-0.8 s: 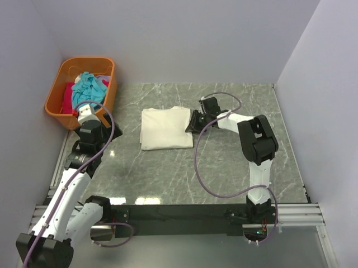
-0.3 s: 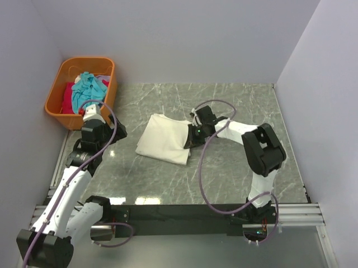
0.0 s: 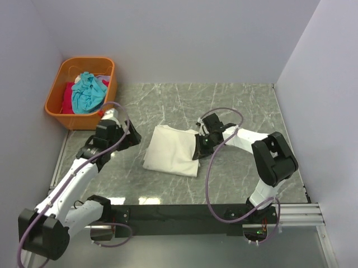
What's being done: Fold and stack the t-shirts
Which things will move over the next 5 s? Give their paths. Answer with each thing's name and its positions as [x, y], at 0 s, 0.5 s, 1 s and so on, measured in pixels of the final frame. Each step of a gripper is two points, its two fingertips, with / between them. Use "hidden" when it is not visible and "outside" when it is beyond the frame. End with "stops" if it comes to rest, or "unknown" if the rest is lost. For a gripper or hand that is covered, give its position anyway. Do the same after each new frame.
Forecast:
folded white t-shirt: [172, 151] [194, 145] [219, 135] [229, 131] [229, 131] [229, 128] [241, 113] [251, 100] [253, 96] stops
robot's left gripper: [123, 142]/[140, 136] [128, 142]/[145, 137] [117, 134]/[135, 128] [115, 132]/[133, 126] [114, 132]/[131, 126] [113, 132]/[130, 126] [112, 133]/[129, 126] [111, 134]/[129, 128] [112, 135]/[130, 129] [105, 132]/[124, 125] [62, 139]/[82, 126]
robot's right gripper: [194, 159]/[194, 159] [212, 148]/[212, 148] [249, 131]/[255, 133] [236, 135]/[242, 147] [231, 139]/[234, 152] [229, 144]/[229, 145] [246, 123]/[246, 124] [253, 108]/[254, 109] [254, 103]/[255, 113] [263, 107]/[268, 119] [279, 111]/[294, 118]

